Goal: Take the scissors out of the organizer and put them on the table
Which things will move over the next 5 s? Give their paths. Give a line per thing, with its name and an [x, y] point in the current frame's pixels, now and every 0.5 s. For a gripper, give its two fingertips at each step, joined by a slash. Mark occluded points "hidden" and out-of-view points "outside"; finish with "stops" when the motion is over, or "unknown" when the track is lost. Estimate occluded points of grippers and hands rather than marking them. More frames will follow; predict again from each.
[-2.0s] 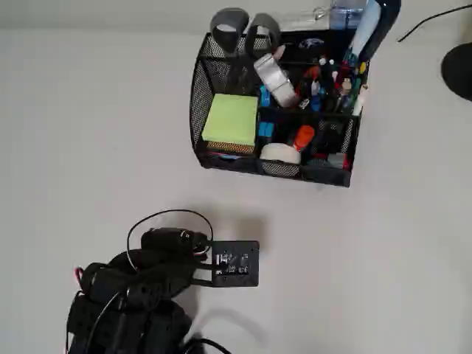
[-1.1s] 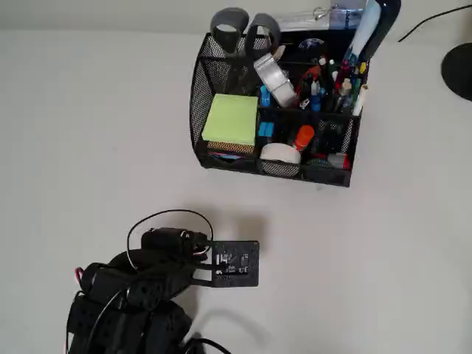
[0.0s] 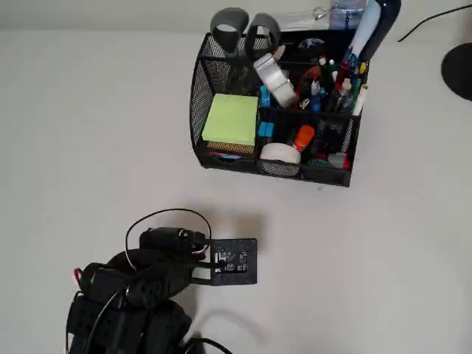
gray-handled scissors: [243, 50] [243, 50] [243, 50] hidden hidden hidden [233, 35] [202, 80] [150, 155] [171, 185] [210, 204]
black robot gripper: [186, 238]/[192, 241] [190, 181]/[197, 211] [211, 31]/[222, 73] [238, 7]/[251, 42] [253, 20]/[260, 42] [257, 25]/[260, 38] [239, 16]/[242, 27] [195, 50]/[196, 64] [141, 117]/[140, 135] [176, 154]/[174, 172] [233, 184]/[230, 201]

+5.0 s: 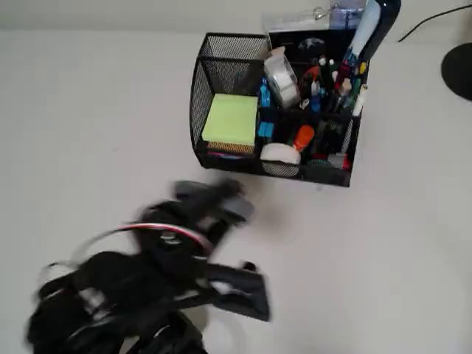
gray-handled scissors: [210, 204] [230, 203] [221, 233] stops
black robot gripper: [233, 184]/[230, 201] [254, 178]/[251, 214] [254, 224]/[254, 247] [237, 234]/[237, 250] [198, 241]/[203, 247] [187, 240]/[193, 243] stops

